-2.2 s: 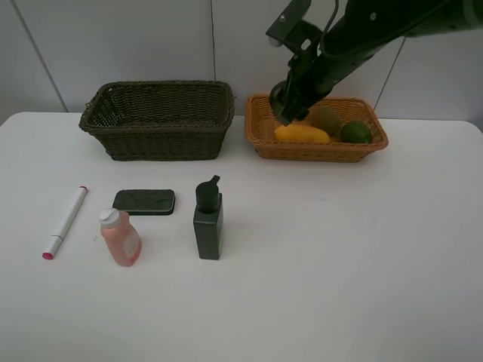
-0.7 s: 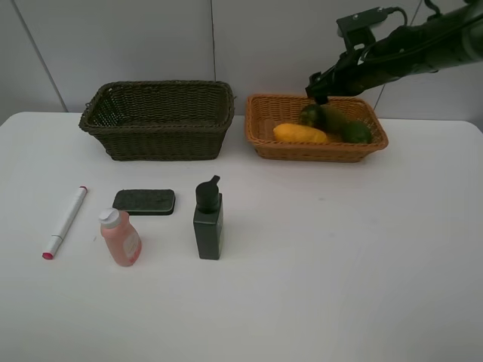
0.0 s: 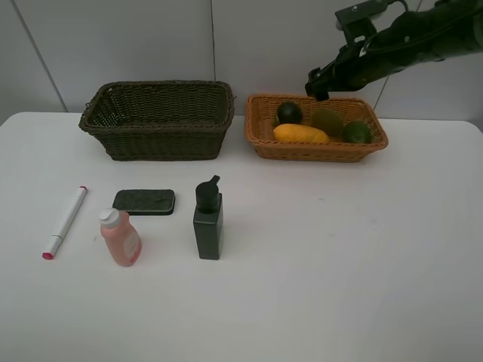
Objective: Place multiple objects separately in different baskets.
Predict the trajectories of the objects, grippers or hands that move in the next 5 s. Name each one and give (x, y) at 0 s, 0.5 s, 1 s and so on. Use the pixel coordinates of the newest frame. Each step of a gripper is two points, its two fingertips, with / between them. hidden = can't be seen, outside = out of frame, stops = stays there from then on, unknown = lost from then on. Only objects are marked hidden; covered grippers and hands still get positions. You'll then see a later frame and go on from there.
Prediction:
right gripper: (308, 93)/(321, 100) (305, 96)/(326, 103) (335, 111)/(374, 115) (373, 133)/(439, 136) (452, 189)/(481, 192) outside outside outside outside outside outside

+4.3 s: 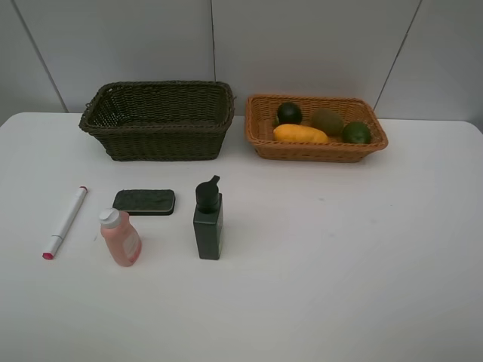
left gripper: outside outside outside outside (0, 151)/(20, 146) (16, 172)/(45, 169) (34, 195)/(72, 194) (51, 216)/(97, 217) (54, 221)/(92, 221) (59, 222)/(82, 223) (61, 223)/(77, 224)

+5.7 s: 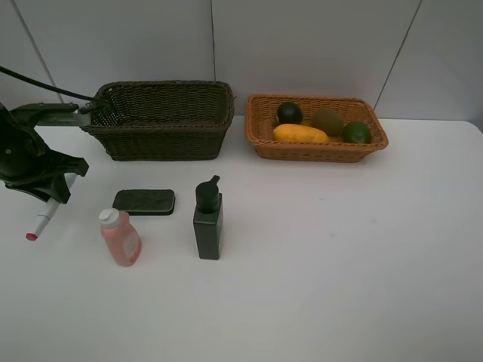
white marker with red ends: (54, 201) (42, 147) (59, 75) (104, 76) (149, 78) (166, 113) (166, 126) (166, 130) stops
left gripper: (47, 201)/(65, 202) (36, 143)/(55, 147) (56, 74)/(71, 79) (102, 82)/(116, 88) (147, 90)/(161, 97) (145, 93)/(170, 98) (148, 91)/(168, 91) (130, 93)/(151, 92) (92, 100)/(123, 101) (66, 128)/(111, 130) (51, 164)/(111, 167)

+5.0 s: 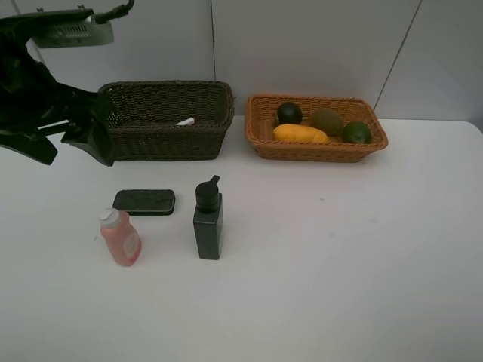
pink bottle with white cap: (121, 238) (121, 238) (121, 238) (121, 238) (124, 239) (126, 240) (123, 242) (133, 167) (130, 103) (111, 76) (117, 90)
left gripper: (50, 162)/(109, 164) (67, 188)/(124, 192) (84, 214)/(138, 219) (94, 228)/(146, 233) (102, 232)/(142, 239) (105, 230)/(138, 238) (102, 232)/(134, 241) (110, 156)/(145, 167) (109, 91)/(141, 103) (96, 66)/(121, 77) (105, 83)/(126, 92)

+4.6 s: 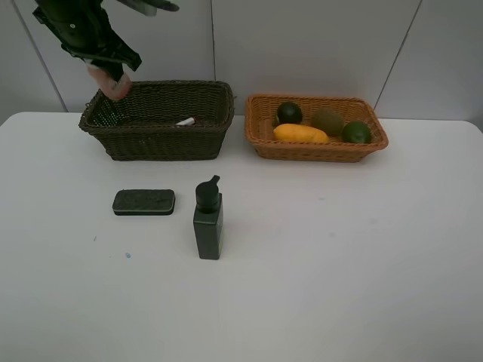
pink bottle with white cap: (109, 78) (120, 93) (132, 119) (140, 117) stops
left gripper: (95, 69)/(118, 80) (108, 86)/(128, 96) (107, 91)/(140, 103) (104, 89)/(143, 105) (99, 71)/(134, 90) (93, 109)/(126, 121) (88, 152)/(118, 156) (110, 193)/(124, 181) (135, 214)/(139, 195) stops

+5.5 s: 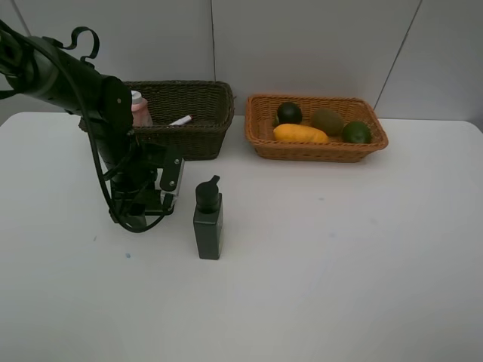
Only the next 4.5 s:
flat black eraser: (144, 202) (144, 204) (145, 203) (149, 199) (155, 171) (162, 113) (173, 88) (175, 95) (178, 103) (180, 109)
left gripper: (136, 225)/(142, 196) (139, 218)/(143, 197) (140, 216)/(143, 196) (146, 213)/(148, 192) (153, 184)/(154, 164) (164, 125)/(160, 109) (176, 102)/(170, 86) (178, 109)/(173, 93) (180, 116)/(175, 100) (181, 122)/(177, 106)

